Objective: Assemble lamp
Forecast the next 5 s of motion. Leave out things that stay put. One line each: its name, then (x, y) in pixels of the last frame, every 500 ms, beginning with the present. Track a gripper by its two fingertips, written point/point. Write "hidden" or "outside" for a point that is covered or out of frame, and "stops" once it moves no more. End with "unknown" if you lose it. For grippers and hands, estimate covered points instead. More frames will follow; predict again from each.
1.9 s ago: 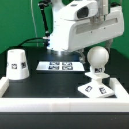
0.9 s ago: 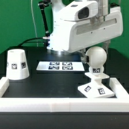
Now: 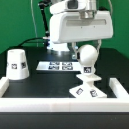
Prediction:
white lamp bulb: (87, 59) (88, 59) (89, 59) (91, 60) (95, 60) (98, 60) (99, 59) stops
white lamp base: (88, 89) (88, 89) (91, 89) (93, 89) (101, 89) (105, 90) (106, 90) (106, 90) (105, 90) stops
gripper: (78, 59)/(93, 56) (78, 58)/(93, 56) (79, 58)/(95, 57) (80, 58)/(98, 57) (83, 58)/(103, 57) (87, 58)/(107, 56) (90, 58)/(106, 56) (93, 57)/(104, 57) (98, 56)/(103, 58) (100, 55)/(104, 57) (101, 55)/(104, 57)

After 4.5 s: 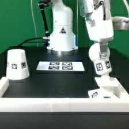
white lamp bulb: (101, 60) (100, 60) (100, 61) (107, 61) (108, 61) (105, 62) (105, 61) (105, 61) (105, 62) (105, 62) (105, 63)
gripper: (100, 55)/(104, 57) (101, 55)/(104, 57) (101, 55)/(102, 59) (109, 56)/(113, 59) (110, 56)/(116, 60) (105, 57)/(115, 60) (97, 60)/(115, 60) (93, 61)/(116, 59) (90, 62)/(115, 58) (92, 62)/(113, 58) (98, 65)/(109, 60)

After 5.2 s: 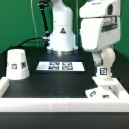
white lamp bulb: (105, 63) (104, 63) (104, 63) (105, 63) (105, 63) (104, 63) (104, 63) (107, 64) stops
gripper: (100, 65)/(108, 60) (99, 65)/(106, 60) (99, 65)/(106, 60) (97, 64)/(113, 61) (94, 63)/(114, 62) (92, 62)/(114, 63) (97, 60)/(114, 64) (97, 60)/(115, 65) (96, 64)/(121, 65) (95, 66)/(121, 64) (97, 67)/(116, 63)

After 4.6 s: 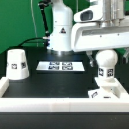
gripper: (96, 66)/(121, 64) (97, 67)/(115, 63) (100, 68)/(110, 62) (101, 67)/(105, 63) (99, 67)/(105, 63) (96, 67)/(112, 64) (93, 66)/(113, 65) (93, 63)/(114, 65) (97, 62)/(114, 67) (98, 61)/(116, 67) (97, 60)/(122, 61)

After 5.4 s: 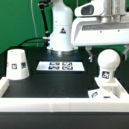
white lamp bulb: (108, 65) (108, 65) (108, 65) (106, 65) (107, 65) (107, 65) (105, 65) (104, 65) (105, 65) (107, 66) (108, 66)
gripper: (95, 61)/(120, 60) (98, 63)/(115, 60) (105, 68)/(113, 62) (107, 68)/(111, 63) (106, 67)/(112, 63) (100, 66)/(117, 64) (96, 65)/(117, 65) (92, 64)/(114, 67) (94, 62)/(112, 68) (94, 62)/(113, 70) (97, 63)/(123, 66)

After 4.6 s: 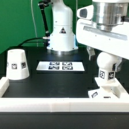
white lamp bulb: (108, 66) (108, 66) (108, 66) (108, 66) (107, 66) (107, 66) (111, 66) (112, 64) (111, 65) (109, 65) (108, 66)
gripper: (95, 62)/(114, 70) (97, 62)/(123, 64) (95, 63)/(119, 63) (98, 65)/(115, 62) (103, 65)/(110, 60) (104, 67)/(104, 61) (101, 67)/(99, 62) (99, 65)/(99, 65) (96, 64)/(96, 64) (96, 64)/(95, 61) (96, 65)/(94, 60)

